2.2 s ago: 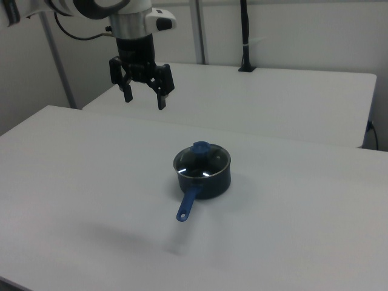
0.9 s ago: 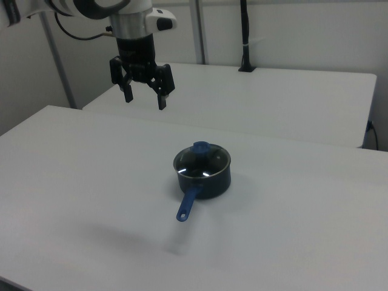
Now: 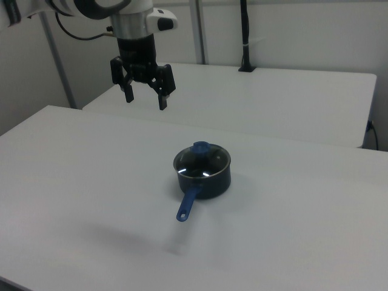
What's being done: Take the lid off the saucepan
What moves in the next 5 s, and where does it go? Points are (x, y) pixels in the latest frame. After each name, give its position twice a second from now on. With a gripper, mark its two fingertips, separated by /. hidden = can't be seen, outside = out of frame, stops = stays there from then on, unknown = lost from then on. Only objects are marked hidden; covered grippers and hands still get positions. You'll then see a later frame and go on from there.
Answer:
gripper: (163, 108)/(133, 102) (166, 105)/(136, 98) (182, 105)/(153, 100) (183, 116)/(157, 111) (200, 132)/(175, 129) (219, 134)/(193, 134) (211, 132)/(186, 128) (220, 127)/(194, 122) (219, 139)/(191, 137) (214, 151)/(188, 148) (214, 151)/(189, 149)

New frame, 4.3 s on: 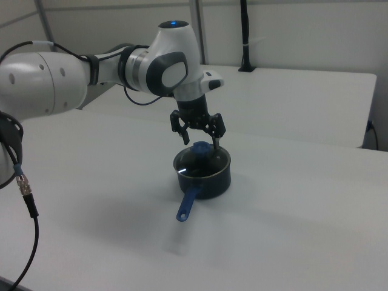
glass lid with blue knob: (202, 159) (201, 159) (201, 159) (201, 159) (198, 157) (192, 152) (187, 147) (162, 148) (138, 150) (124, 170) (122, 181)
gripper: (216, 147)/(189, 144) (214, 151)/(188, 149) (212, 151)/(190, 149) (210, 148)/(193, 147) (211, 147)/(194, 147) (209, 140)/(192, 139) (197, 136)/(180, 135) (170, 132)/(153, 132) (148, 138)/(131, 138) (131, 159)/(114, 159) (130, 174)/(114, 175)

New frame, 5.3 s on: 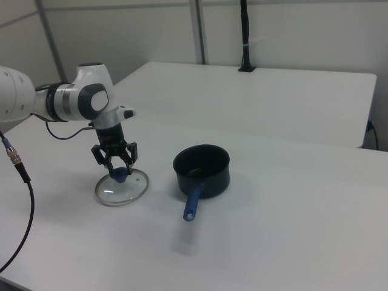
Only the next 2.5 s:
glass lid with blue knob: (122, 186) (118, 190) (115, 194) (112, 198) stops
gripper: (130, 174)/(114, 175) (123, 181)/(106, 182) (120, 184)/(102, 185) (123, 174)/(97, 175) (123, 125)/(96, 123) (133, 116)/(106, 113)

